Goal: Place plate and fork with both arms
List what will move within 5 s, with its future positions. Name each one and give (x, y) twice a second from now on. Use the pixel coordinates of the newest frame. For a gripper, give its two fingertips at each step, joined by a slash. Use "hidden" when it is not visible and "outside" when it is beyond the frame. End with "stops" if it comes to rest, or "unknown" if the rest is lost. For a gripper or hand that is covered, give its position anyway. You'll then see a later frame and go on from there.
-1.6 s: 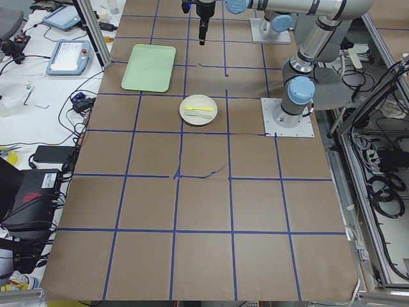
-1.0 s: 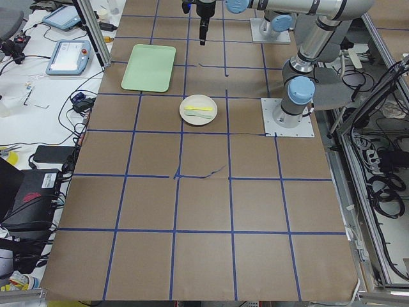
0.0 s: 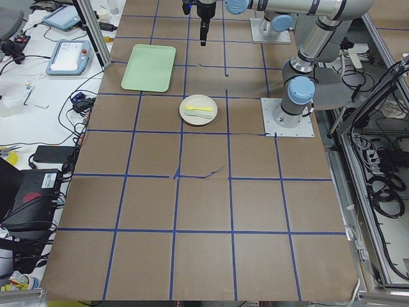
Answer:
robot's left gripper: (203, 46)/(205, 34) (203, 46)/(205, 34) (203, 46)/(206, 34) (204, 46)/(206, 34) (203, 46)/(205, 34) (203, 46)/(205, 34) (203, 46)/(206, 34) (204, 46)/(206, 34) (204, 47)/(206, 35) (196, 74)/(197, 61) (202, 116)/(202, 103)

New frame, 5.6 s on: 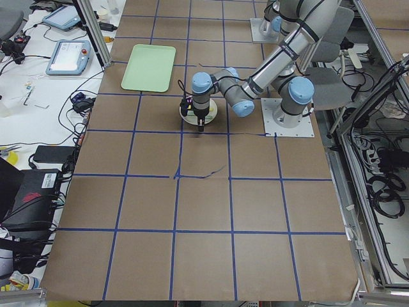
round cream plate: (198, 110) (192, 102) (186, 95) (178, 86) (162, 73) (152, 66) stops
yellow fork: (199, 108) hidden hidden hidden hidden hidden hidden (155, 68) stops
pale green spoon: (198, 114) hidden hidden hidden hidden hidden hidden (154, 73) stops
robot's left gripper: (201, 131)/(202, 120) (200, 128)/(200, 125) (195, 122)/(195, 121) (180, 98)/(180, 97) (162, 81)/(162, 80) (156, 81)/(156, 80) (157, 82)/(157, 77) (170, 77)/(169, 64) (189, 56)/(188, 42) (197, 49)/(196, 36) (198, 49)/(197, 37)
robot's right gripper: outside outside outside outside outside outside outside outside outside outside (175, 19)/(175, 8)

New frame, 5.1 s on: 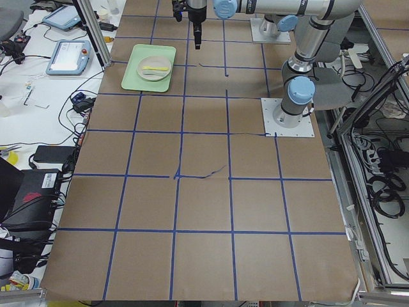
yellow fork: (155, 68) (155, 68) (155, 68) (155, 68) (155, 68) (154, 65) (153, 58) (152, 47) (153, 48) (155, 51) (157, 53)
robot's right gripper: (172, 22)/(173, 12) (156, 53)/(158, 42) (160, 66)/(160, 57) (162, 69)/(162, 65) (163, 71)/(163, 67) (163, 70)/(163, 68) (159, 57)/(159, 55) (161, 49)/(161, 46) (163, 53)/(164, 51) (164, 53)/(164, 49) (174, 27)/(174, 17)

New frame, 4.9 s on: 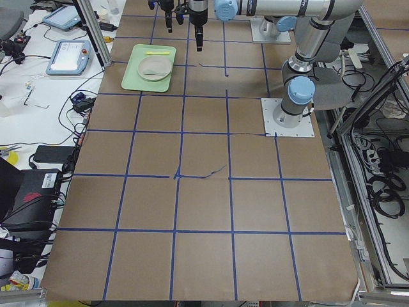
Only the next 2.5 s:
robot's right gripper: (171, 33)/(171, 24) (189, 1)/outside outside stops

